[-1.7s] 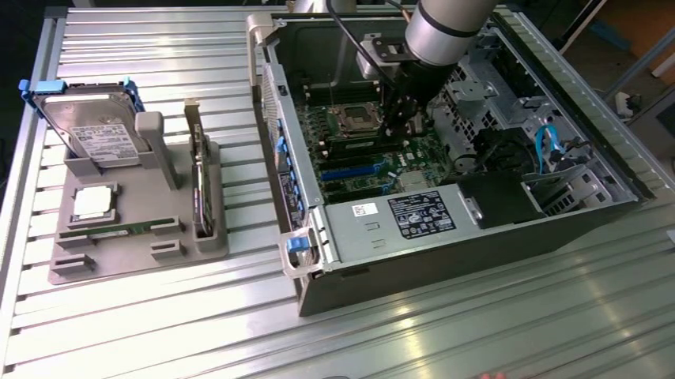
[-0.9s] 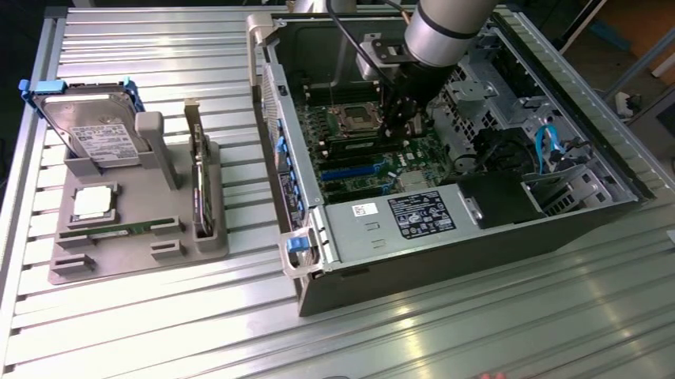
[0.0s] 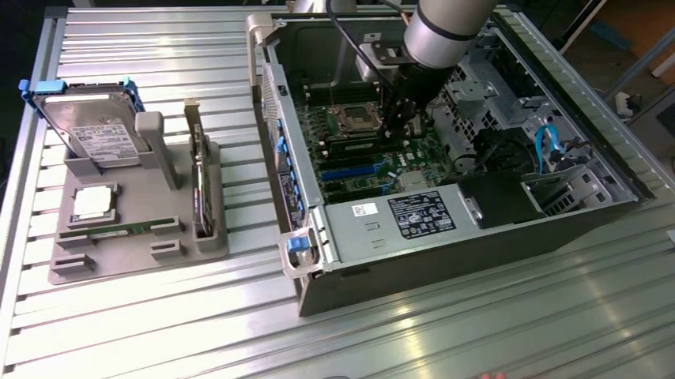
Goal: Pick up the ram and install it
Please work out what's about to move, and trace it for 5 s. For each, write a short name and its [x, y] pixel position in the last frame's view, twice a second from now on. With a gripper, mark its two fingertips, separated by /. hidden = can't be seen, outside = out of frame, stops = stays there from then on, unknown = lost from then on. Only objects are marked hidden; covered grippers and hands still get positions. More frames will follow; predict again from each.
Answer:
gripper: [384, 137]/[384, 138] [384, 137]/[384, 138] [384, 138]/[384, 139] [384, 138]/[384, 139] [384, 138]/[384, 139] [383, 137]/[384, 140] [382, 134]/[385, 142] [383, 134]/[386, 142] [384, 129]/[387, 137] [386, 124]/[390, 132] [389, 118]/[392, 126]

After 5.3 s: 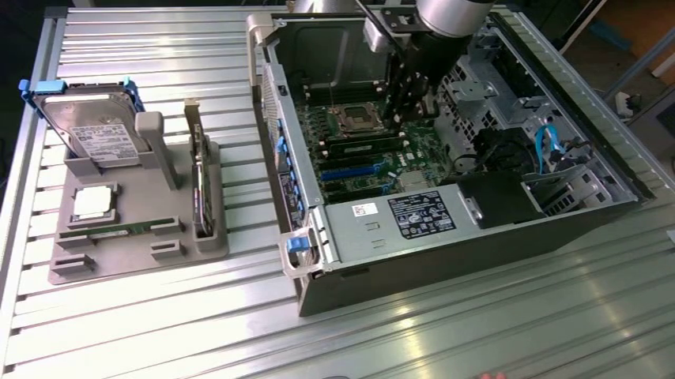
gripper: [390, 116]/[393, 124] [391, 112]/[394, 121] [393, 107]/[397, 115] [396, 101]/[399, 110] [398, 96]/[401, 105] [400, 92]/[403, 100] [402, 86]/[406, 95] [405, 82]/[408, 90] [407, 76]/[411, 84] stops

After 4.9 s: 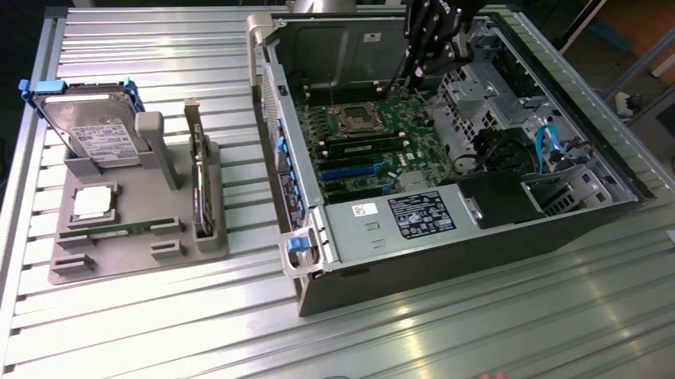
gripper: [408, 73]/[412, 82] [408, 73]/[412, 82] [408, 74]/[412, 82] [410, 77]/[410, 78] [429, 76]/[429, 76] [421, 101]/[421, 101] [419, 105]/[419, 106] [416, 112]/[416, 112] [414, 117]/[414, 117] [412, 122]/[412, 122] [410, 125]/[410, 126]

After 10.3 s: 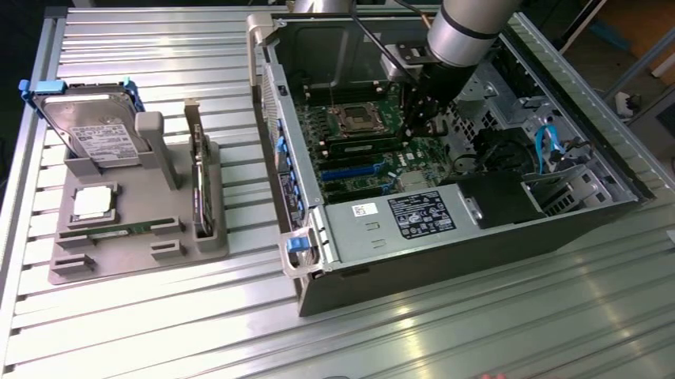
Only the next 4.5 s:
gripper: [404, 137]/[405, 137] [404, 137]/[404, 137] [404, 137]/[404, 137] [405, 136]/[405, 136] [406, 134]/[406, 135] [408, 131]/[408, 131] [409, 130]/[409, 130] [408, 130]/[408, 131] [399, 132]/[399, 132] [391, 133]/[391, 133]

